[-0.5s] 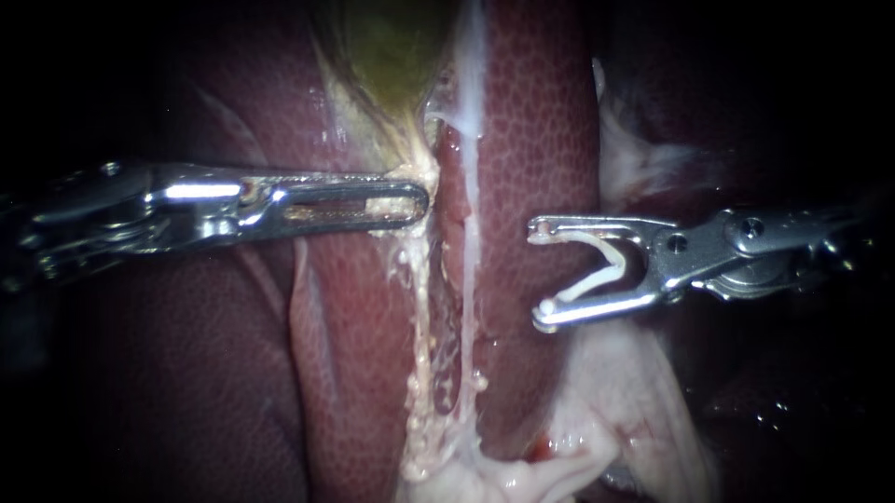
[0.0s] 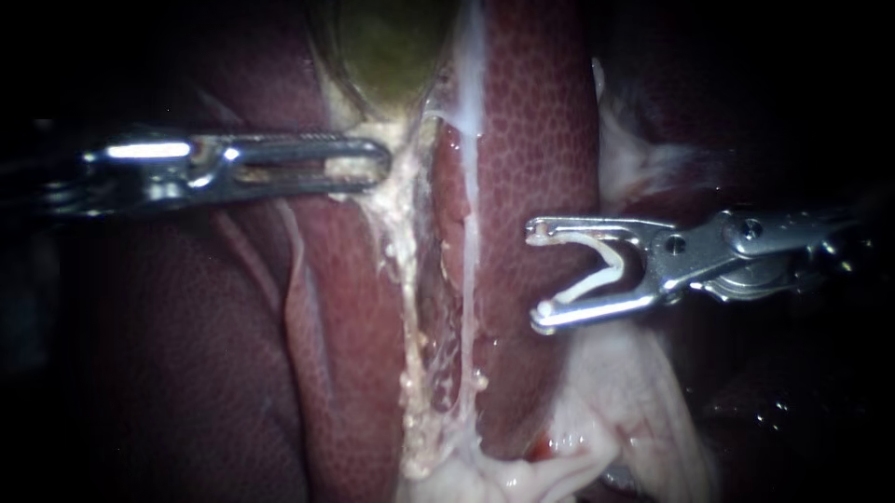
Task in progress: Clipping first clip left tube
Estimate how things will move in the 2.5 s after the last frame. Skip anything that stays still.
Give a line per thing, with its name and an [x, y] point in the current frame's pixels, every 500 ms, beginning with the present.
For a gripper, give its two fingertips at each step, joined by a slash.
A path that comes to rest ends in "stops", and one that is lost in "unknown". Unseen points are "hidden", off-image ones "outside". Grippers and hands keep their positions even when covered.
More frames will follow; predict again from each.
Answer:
white surgical clip: [580, 270] [513, 296] [463, 319] [424, 340] [401, 374] [380, 380]
cream-colored tissue tube: [404, 282] [389, 276] [382, 274] [379, 274] [373, 274] [369, 274]
left gripper: [390, 158]/[387, 166] [367, 144]/[364, 152] [358, 139]/[355, 147] stops
right gripper: [527, 228]/[533, 326] [463, 256]/[465, 347] [418, 281]/[415, 368] [385, 303]/[378, 387] [352, 338]/[362, 423] [331, 347]/[343, 428]

